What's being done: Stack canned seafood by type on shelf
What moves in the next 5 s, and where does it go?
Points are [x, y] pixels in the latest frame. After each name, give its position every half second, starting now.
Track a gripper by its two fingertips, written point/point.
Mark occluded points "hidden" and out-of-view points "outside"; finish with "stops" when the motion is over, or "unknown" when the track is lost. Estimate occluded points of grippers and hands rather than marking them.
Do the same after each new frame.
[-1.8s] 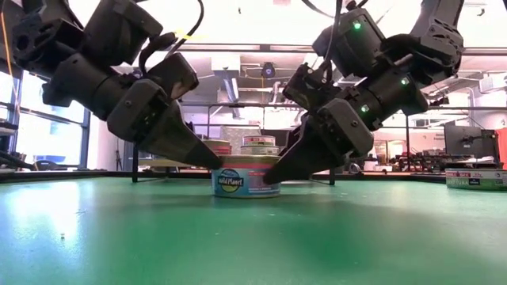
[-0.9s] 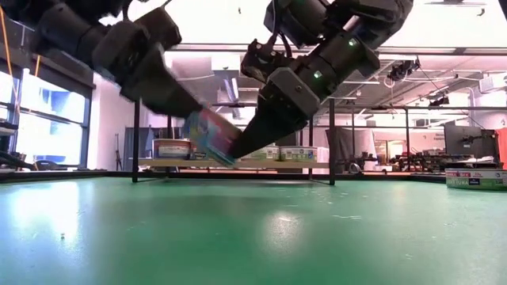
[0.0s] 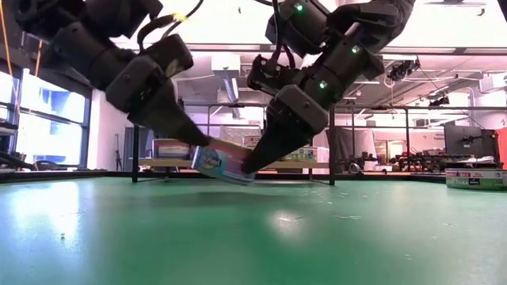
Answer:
blue and pink Wild Planet can: [225, 161] [222, 129] [215, 99] [217, 124] [212, 131] [213, 131] [215, 131] [218, 131] [219, 129] [218, 118] [221, 120]
robot's left gripper: [208, 147]/[206, 145] [203, 125]/[202, 122] [203, 88]/[207, 86] [200, 92]/[207, 92] [198, 97]/[205, 99] [194, 94]/[200, 95] [189, 120]/[192, 125] [198, 130]/[199, 136] [205, 126]/[206, 132] [205, 121]/[207, 126] [207, 113]/[212, 117]
robot's right gripper: [242, 166]/[244, 164] [235, 123]/[238, 125] [222, 64]/[227, 70] [228, 91]/[236, 95] [231, 95]/[238, 100] [226, 96]/[231, 98] [234, 123]/[238, 123] [233, 132]/[237, 131] [230, 129]/[233, 128] [221, 104]/[224, 105] [221, 106]/[226, 108]

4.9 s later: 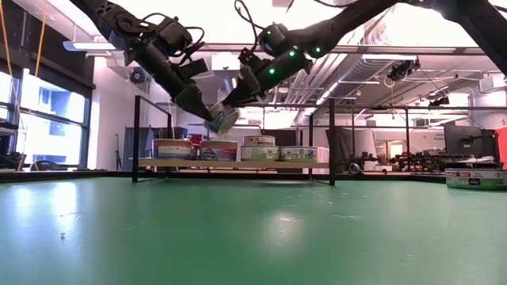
blue and pink Wild Planet can: [223, 118] [215, 129] [216, 129] [215, 131] [216, 131] [217, 131] [219, 131] [218, 130] [219, 129] [222, 126] [220, 124]
robot's left gripper: [207, 115]/[211, 119] [205, 120]/[210, 124] [207, 103]/[211, 110] [203, 110]/[209, 118] [207, 109]/[212, 118] [212, 110]/[216, 113] [217, 123]/[219, 127] [215, 119]/[215, 123] [215, 120]/[213, 127] stops
robot's right gripper: [223, 103]/[228, 104] [224, 122]/[229, 124] [226, 123]/[232, 124] [226, 123]/[231, 125] [228, 126]/[232, 127] [227, 126]/[232, 127] [229, 128]/[233, 130] [227, 127]/[231, 129] [230, 131]/[234, 132] stops

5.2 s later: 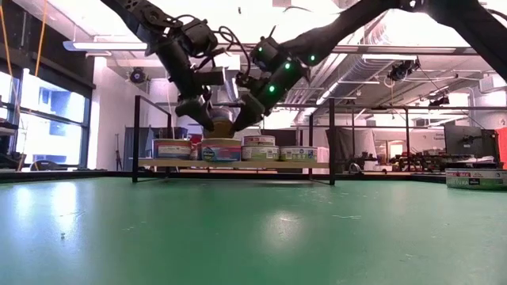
blue and pink Wild Planet can: [219, 123] [211, 112] [213, 122] [214, 126] [215, 127] [217, 124] [215, 127] [216, 128] [216, 128] [216, 130] [215, 133]
robot's left gripper: [214, 121]/[212, 127] [206, 105]/[205, 114] [207, 116]/[206, 124] [211, 123]/[207, 132] [214, 118]/[209, 129] [216, 115]/[211, 125] [212, 122]/[208, 131] [212, 119]/[209, 129] [214, 121]/[211, 130] [210, 123]/[205, 135] [206, 128]/[201, 140]
robot's right gripper: [232, 130]/[236, 129] [247, 106]/[249, 105] [266, 94]/[269, 95] [267, 82]/[270, 84] stops

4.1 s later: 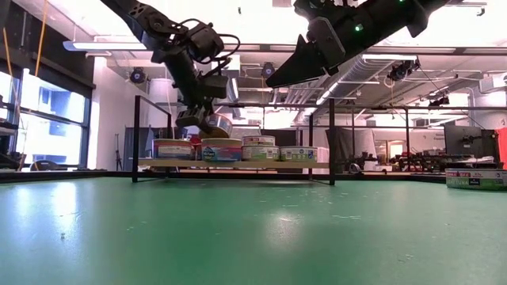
blue and pink Wild Planet can: [221, 150] [221, 150] [221, 150] [221, 150] [221, 150] [221, 150] [221, 150] [221, 150] [213, 150] [208, 150] [208, 150]
robot's left gripper: [213, 121]/[210, 131] [210, 123]/[205, 136] [205, 128]/[201, 140] [207, 124]/[203, 137] [203, 67]/[205, 82] [178, 24]/[184, 25] [180, 18]/[183, 16] [153, 42]/[156, 39] [141, 52]/[146, 50] [140, 42]/[142, 35] [57, 59]/[23, 44]
robot's right gripper: [267, 83]/[270, 85] [267, 83]/[270, 85] [267, 83]/[270, 85] [267, 83]/[270, 85] [241, 99]/[245, 101] [212, 138]/[214, 137] [196, 134]/[196, 134] [223, 121]/[223, 121] [216, 142]/[216, 142] [204, 108]/[204, 108] [235, 99]/[235, 99]

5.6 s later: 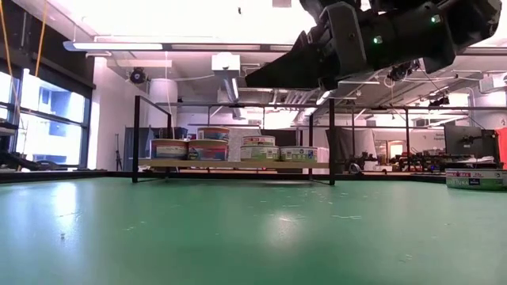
green and white tuna can: hidden hidden [163, 178] [165, 178] [169, 179] [179, 179] [192, 179] [195, 179] [188, 179] [185, 178] [213, 152]
robot's left gripper: outside outside [154, 101]/[154, 101] [111, 165]/[114, 171] [140, 172]/[141, 178] [160, 175]/[161, 183] [134, 185]/[125, 189] [150, 166]/[148, 167] [163, 172]/[160, 176] [164, 177]/[160, 180] [144, 189]/[140, 192]
robot's right gripper: [247, 81]/[247, 81] [247, 79]/[247, 79] [267, 35]/[267, 35] [231, 124]/[233, 130] [183, 179]/[189, 173] [180, 185]/[182, 184] [200, 188]/[207, 184] [228, 168]/[232, 168] [193, 182]/[196, 174] [183, 185]/[185, 182] [225, 177]/[226, 178]

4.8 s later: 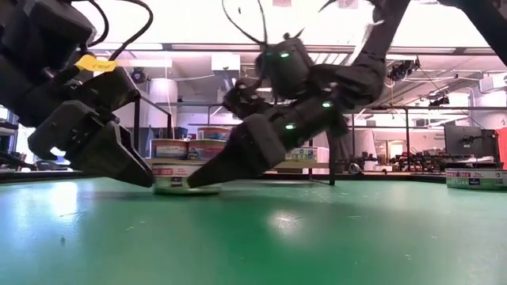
green and white tuna can: [186, 177] [253, 113] [284, 100] [289, 119] [288, 126] [288, 132] [290, 133] [292, 133] stops
wooden shelf with black frame: [234, 152] [234, 152] [234, 152] [234, 152] [234, 152] [235, 152] [239, 152] [243, 152] stops
robot's left gripper: [156, 182]/[151, 184] [147, 182]/[144, 185] [162, 162]/[160, 162] stops
robot's right gripper: [191, 182]/[194, 182] [253, 119]/[257, 124] [278, 107]/[290, 102] [285, 121]/[296, 115] [285, 135]/[296, 127] [283, 135]/[296, 129] [284, 138]/[297, 132] [291, 140]/[304, 134] stops

